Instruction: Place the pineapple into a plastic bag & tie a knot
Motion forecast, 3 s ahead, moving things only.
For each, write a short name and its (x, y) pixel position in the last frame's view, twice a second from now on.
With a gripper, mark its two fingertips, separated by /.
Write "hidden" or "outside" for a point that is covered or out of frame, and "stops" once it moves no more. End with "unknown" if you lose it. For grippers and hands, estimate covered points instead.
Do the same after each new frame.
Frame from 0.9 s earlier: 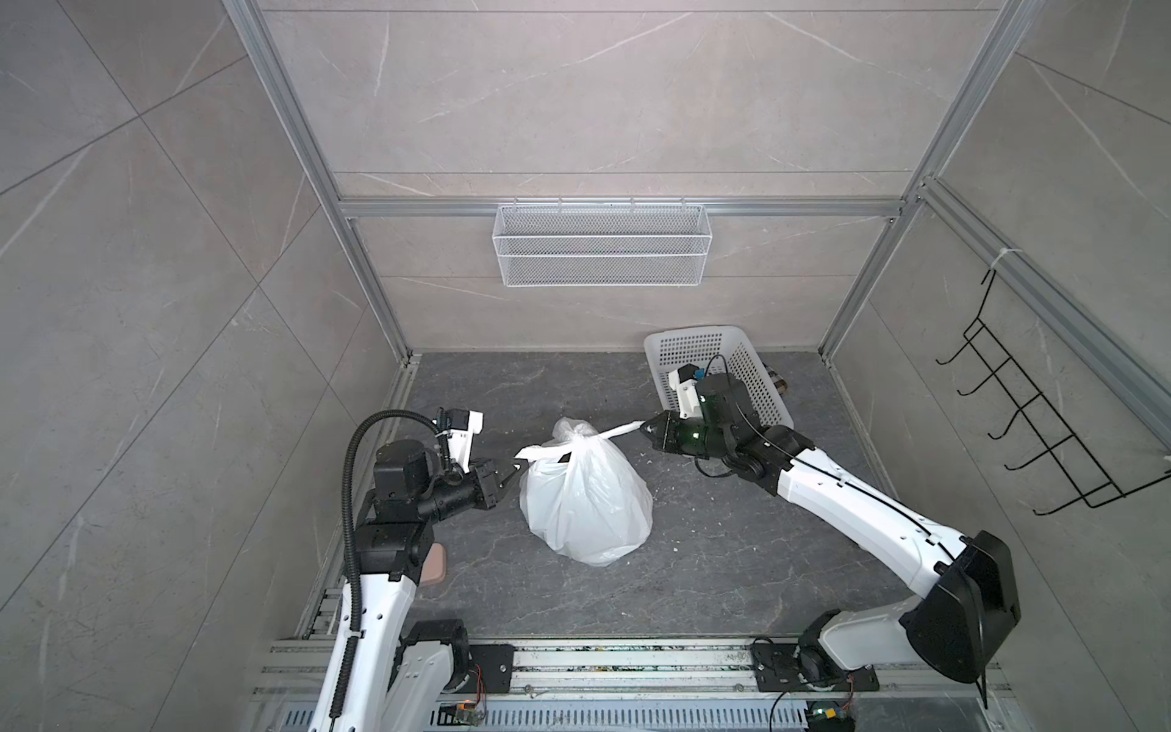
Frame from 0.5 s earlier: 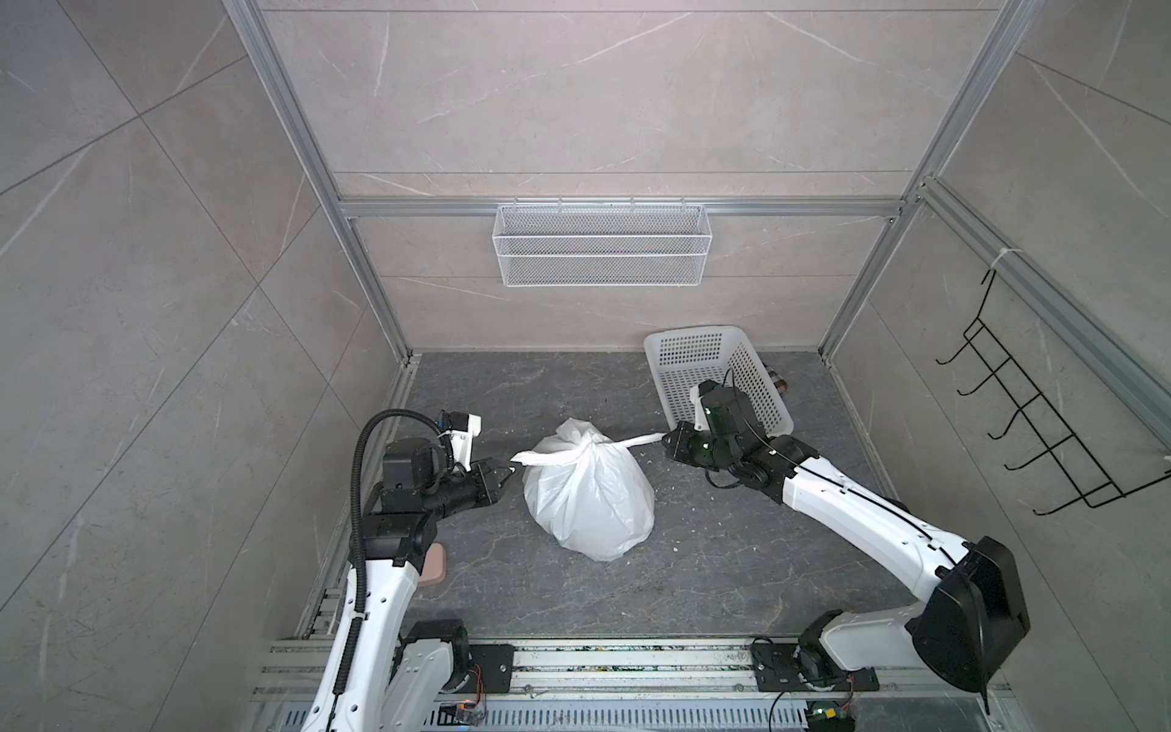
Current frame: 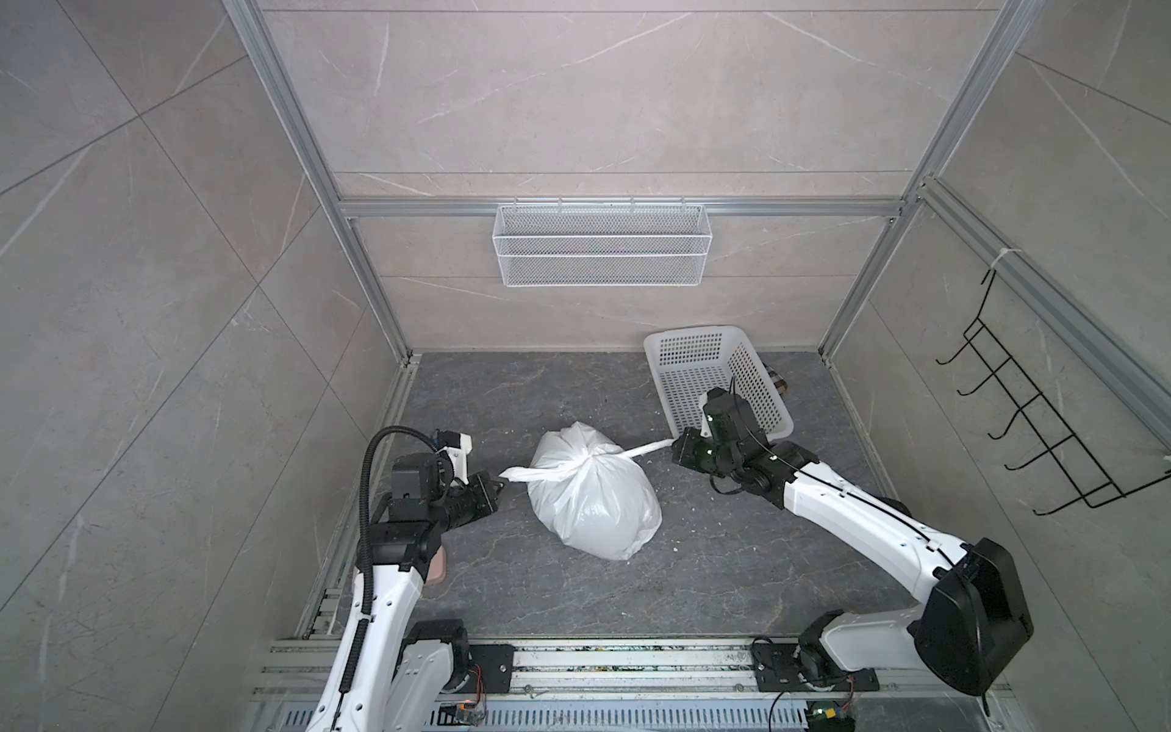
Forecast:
robot's left gripper: (501, 485)/(504, 484) (428, 446)/(464, 428) (389, 475)/(432, 446) (401, 496)/(444, 474) (429, 479)/(471, 468) (432, 467)/(474, 457) unknown
robot's right gripper: (676, 445)/(677, 445) (630, 427)/(651, 425) (724, 380)/(776, 385) (753, 455)/(802, 461) (734, 449)/(779, 447) (732, 452)/(775, 450) unknown

